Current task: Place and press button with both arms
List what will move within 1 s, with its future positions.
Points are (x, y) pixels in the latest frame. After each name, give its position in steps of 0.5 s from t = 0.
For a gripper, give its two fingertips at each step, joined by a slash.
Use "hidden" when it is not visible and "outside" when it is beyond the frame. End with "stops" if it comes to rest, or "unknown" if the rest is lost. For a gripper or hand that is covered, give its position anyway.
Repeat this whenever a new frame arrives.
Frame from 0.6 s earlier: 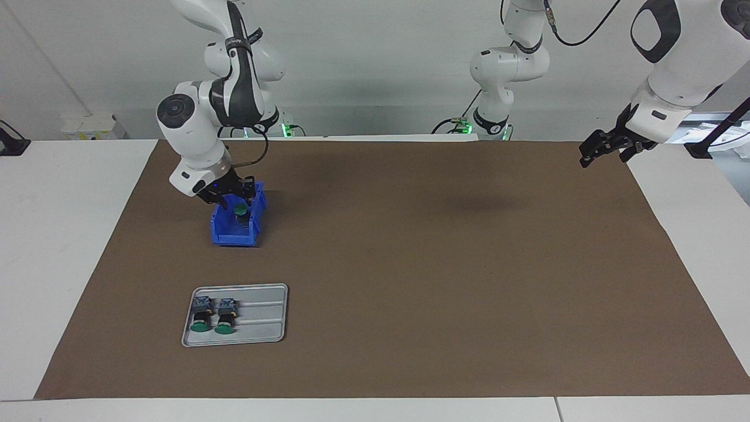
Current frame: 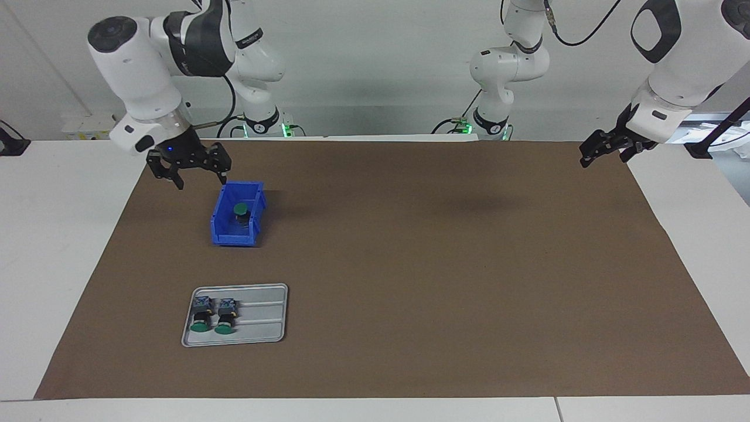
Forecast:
robot's right gripper: (182, 186)/(222, 182) (146, 170)/(190, 168) (135, 165)/(179, 164)

